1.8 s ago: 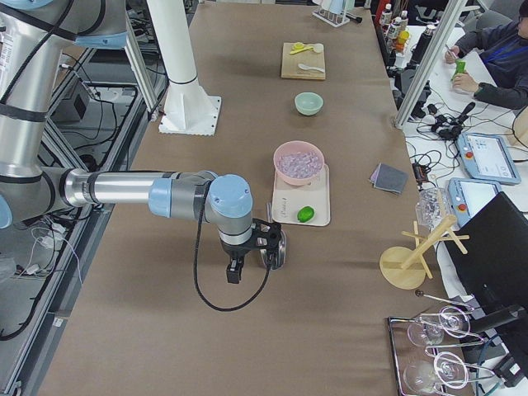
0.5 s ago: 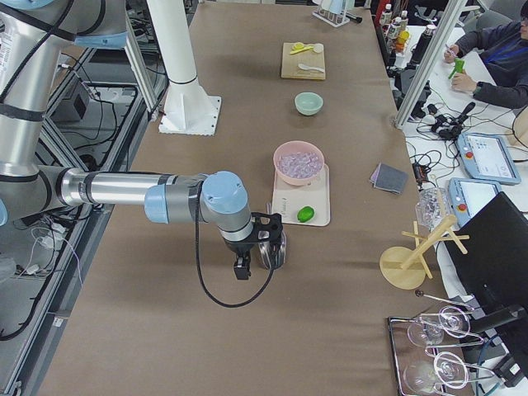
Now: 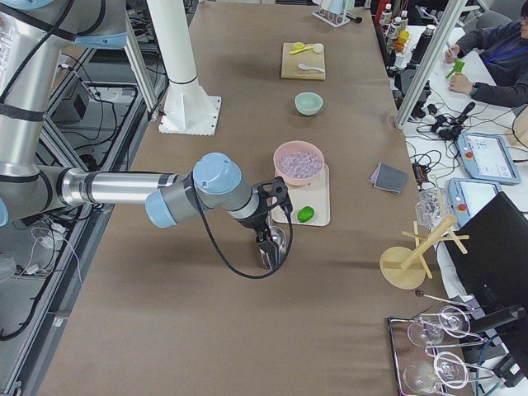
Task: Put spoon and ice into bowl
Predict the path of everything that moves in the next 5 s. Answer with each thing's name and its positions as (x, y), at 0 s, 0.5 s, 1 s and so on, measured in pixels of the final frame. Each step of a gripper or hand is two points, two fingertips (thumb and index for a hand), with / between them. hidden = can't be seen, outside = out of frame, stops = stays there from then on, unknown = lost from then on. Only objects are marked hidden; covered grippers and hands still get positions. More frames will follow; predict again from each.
green-handled reacher tool: (454, 59) (454, 59) (453, 62) (452, 65) (451, 69) (450, 69) (450, 68) (451, 66) (452, 63) (453, 60) (447, 46)
hand on the left: (454, 56)/(449, 61) (453, 56)/(449, 61) (450, 54)/(449, 61) (448, 52)/(449, 61) (445, 50)/(449, 61) (445, 49)/(449, 61) (446, 49)/(450, 62) (446, 49)/(447, 60) (446, 49)/(444, 57) (446, 49)/(442, 55) (448, 45)/(443, 49)
hand on the right: (459, 73)/(450, 78) (459, 74)/(450, 79) (460, 79)/(452, 84) (462, 84)/(455, 89) (463, 89)/(457, 93) (464, 88)/(457, 93) (464, 87)/(456, 92) (465, 85)/(457, 90) (467, 82)/(458, 87) (468, 79)/(459, 84) (464, 69)/(457, 73)
robot's left gripper: outside outside (310, 3)/(301, 6) (309, 23)/(304, 27) (309, 42)/(306, 48) (312, 54)/(310, 61) (313, 62)/(311, 68) (312, 65)/(311, 70) (312, 67)/(311, 70) (313, 67)/(312, 68) (316, 68)/(316, 69)
robot's right gripper: (266, 217)/(274, 245) (281, 205)/(293, 229) (289, 175)/(299, 199) (296, 161)/(300, 182) (300, 146)/(300, 164) (299, 140)/(296, 156) stops

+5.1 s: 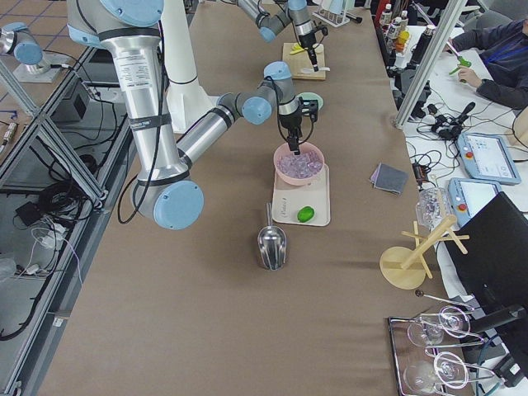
white spoon: (314, 70) (312, 86) (312, 97) (314, 101) stops
green-handled reacher tool: (446, 44) (448, 46) (449, 50) (446, 55) stops
hand on the right: (464, 68)/(456, 71) (466, 66)/(457, 71) (467, 66)/(458, 73) (466, 69)/(459, 75) (466, 70)/(460, 76) (467, 71)/(460, 76) (467, 73)/(460, 78) (468, 75)/(460, 80) stops
robot's left gripper: (316, 69)/(317, 70) (311, 87)/(312, 88) (309, 96)/(310, 97) (307, 92)/(310, 96) (313, 71)/(313, 76) (314, 63)/(313, 69) stops
robot's right gripper: (300, 138)/(298, 154) (306, 133)/(305, 150) (306, 133)/(306, 149) (305, 134)/(305, 151) (305, 147)/(304, 162) (305, 159)/(304, 172) (306, 168)/(306, 177) stops

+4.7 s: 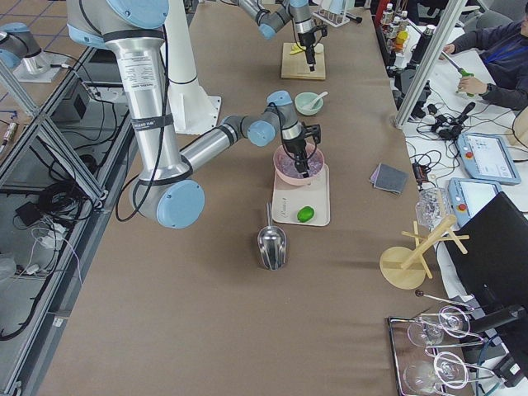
clear ice cube: (306, 175) (307, 174) (307, 171) (311, 143) (314, 118) (312, 109) (309, 104) (303, 106) stops
robot's left gripper: (314, 64)/(313, 70) (314, 64)/(313, 70) (316, 59)/(314, 65) (329, 28)/(324, 35) outside/(328, 1) outside outside outside outside outside outside
robot's right gripper: (307, 170)/(307, 177) (307, 171)/(307, 176) (311, 162)/(311, 167) (317, 135)/(317, 140) (314, 111)/(314, 116) (310, 101)/(310, 106) (310, 99)/(310, 103) (304, 101)/(304, 105) (301, 100)/(301, 108) (307, 100)/(306, 112) (323, 108)/(323, 122)

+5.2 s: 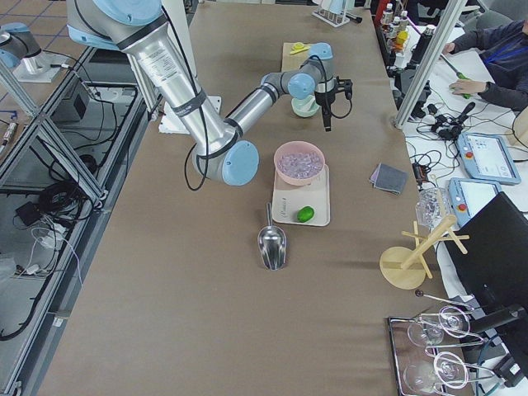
robot's right gripper: (327, 116)/(328, 130) (335, 142)/(340, 159) (324, 187)/(330, 209) (271, 221)/(271, 247) (262, 242)/(263, 269) (256, 248)/(258, 276) stops

